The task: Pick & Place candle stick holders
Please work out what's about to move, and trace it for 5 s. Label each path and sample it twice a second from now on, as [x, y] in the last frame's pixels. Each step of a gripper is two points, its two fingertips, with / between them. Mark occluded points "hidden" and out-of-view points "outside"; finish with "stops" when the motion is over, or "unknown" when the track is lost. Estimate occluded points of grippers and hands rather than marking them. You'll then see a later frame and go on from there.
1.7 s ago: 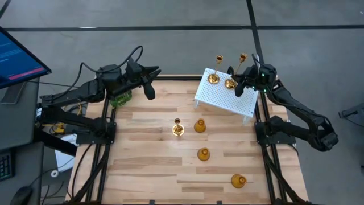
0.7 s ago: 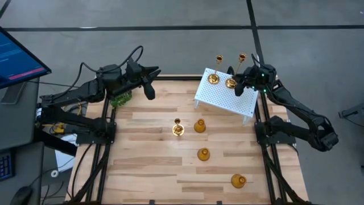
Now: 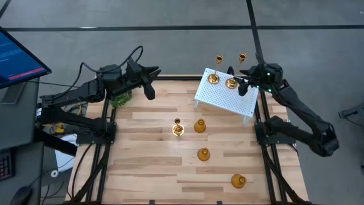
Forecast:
short gold candlestick holder: [178, 128] [178, 128] [178, 128] [178, 128] [178, 128] [179, 127] [180, 122] [179, 115] [179, 110] stops
left gripper: [161, 70]/[159, 67] [155, 100]/[153, 94] [158, 122]/[155, 114] [171, 128]/[169, 119] [179, 129]/[177, 120] [180, 125]/[179, 124] [180, 119]/[179, 117] [178, 112]/[177, 110] [176, 106]/[176, 105] stops
right gripper: [233, 77]/[239, 71] [243, 84]/[249, 77] [250, 88]/[254, 80] [250, 88]/[254, 80] [250, 88]/[254, 80] [250, 88]/[254, 80] [247, 96]/[252, 89] [228, 104]/[230, 97] [211, 111]/[210, 104] [199, 112]/[198, 105] [187, 114]/[185, 107]

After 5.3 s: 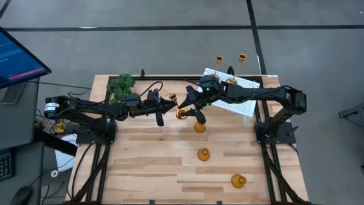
short gold candlestick holder: [179, 108] [179, 109] [179, 109] [179, 108] [179, 108] [179, 108] [181, 106] [185, 103] [212, 91] [229, 86] [246, 82]
left gripper: [177, 104]/[176, 103] [177, 106]/[177, 104] [177, 105]/[177, 104] [177, 105]/[177, 104] [177, 105]/[177, 104] [177, 105]/[177, 103] [178, 106]/[177, 104] [178, 109]/[177, 105] [173, 106]/[172, 101] [171, 103]/[170, 97] [168, 99]/[167, 93]
right gripper: [180, 115]/[178, 108] [185, 113]/[183, 106] [181, 112]/[179, 104] [177, 110]/[176, 103] [177, 109]/[176, 104] [176, 108]/[176, 105] [177, 107]/[177, 105] [181, 104]/[181, 102] [208, 90]/[208, 88] [226, 86]/[227, 84] [244, 82]/[245, 80]

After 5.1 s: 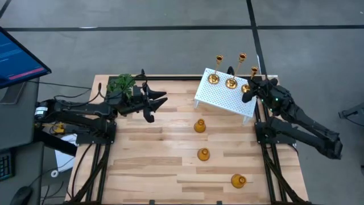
left gripper: [168, 98]/[167, 92] [168, 98]/[167, 92] [168, 98]/[167, 92] [168, 97]/[166, 92] [167, 96]/[166, 91] [167, 96]/[166, 91] [167, 96]/[166, 91] [167, 96]/[166, 91] [167, 96]/[166, 91] [167, 96]/[166, 91] [170, 106]/[169, 100]
right gripper: [247, 81]/[249, 79] [249, 81]/[250, 79] [250, 81]/[251, 79] [249, 81]/[251, 79] [248, 81]/[250, 80] [247, 82]/[250, 80] [247, 83]/[252, 79] [246, 84]/[253, 79] [247, 84]/[254, 79] [253, 84]/[260, 80] [260, 91]/[265, 87]

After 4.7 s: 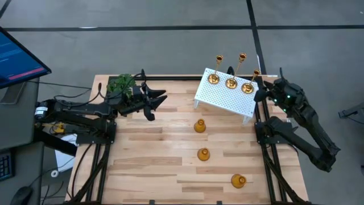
left gripper: [167, 96]/[166, 91] [173, 112]/[171, 106] [178, 126]/[176, 118] [184, 128]/[183, 118] [189, 128]/[188, 118] [193, 126]/[194, 116] [198, 127]/[199, 117] [201, 129]/[201, 119] [202, 130]/[202, 120] stops
right gripper: [257, 85]/[264, 80] [262, 96]/[266, 91] [268, 105]/[270, 100] [274, 104]/[277, 100] [279, 104]/[283, 101] [279, 106]/[283, 103] stops

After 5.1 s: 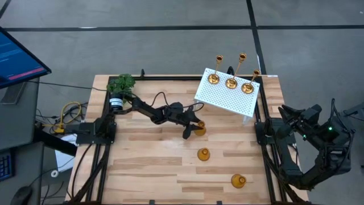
amber glass candle holder: [200, 129] [201, 117] [202, 92] [206, 92] stops
left gripper: [204, 129]/[202, 122] [204, 116]/[201, 109] [205, 92]/[201, 85] [211, 91]/[208, 84] [215, 91]/[210, 84] [214, 91]/[210, 84] [214, 90]/[210, 84] [213, 90]/[209, 83] [213, 90]/[209, 82] [214, 89]/[210, 79] [211, 85]/[207, 73]

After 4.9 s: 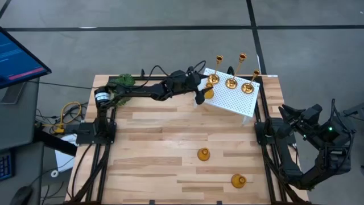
left gripper: [213, 87]/[209, 76] [202, 77]/[197, 64] [187, 94]/[182, 78] [160, 63]/[154, 48] [164, 87]/[164, 72] [168, 121]/[168, 109] [174, 141]/[175, 128] [191, 151]/[191, 138] [199, 154]/[201, 141] [202, 155]/[204, 142] [204, 156]/[205, 143]
right gripper: [279, 107]/[282, 105] [278, 107]/[282, 105] [274, 100]/[278, 97] [307, 74]/[313, 72] [306, 90]/[312, 88] [292, 109]/[297, 107] [287, 110]/[292, 108] [288, 113]/[293, 110] stops

